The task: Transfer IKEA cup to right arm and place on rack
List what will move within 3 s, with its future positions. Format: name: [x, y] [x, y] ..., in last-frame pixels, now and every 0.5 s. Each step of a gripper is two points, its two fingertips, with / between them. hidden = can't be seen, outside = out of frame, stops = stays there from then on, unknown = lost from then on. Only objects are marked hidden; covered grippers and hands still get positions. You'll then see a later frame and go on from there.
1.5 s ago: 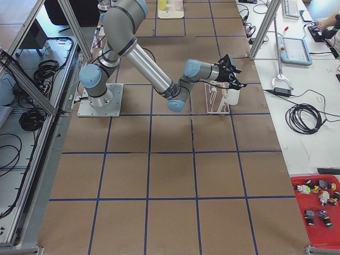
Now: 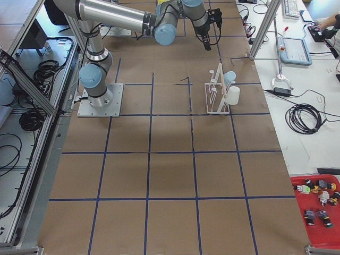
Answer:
robot's right gripper: [207, 36]/[209, 49] [191, 31]/[191, 44] [179, 31]/[177, 43] [175, 34]/[173, 45] stops

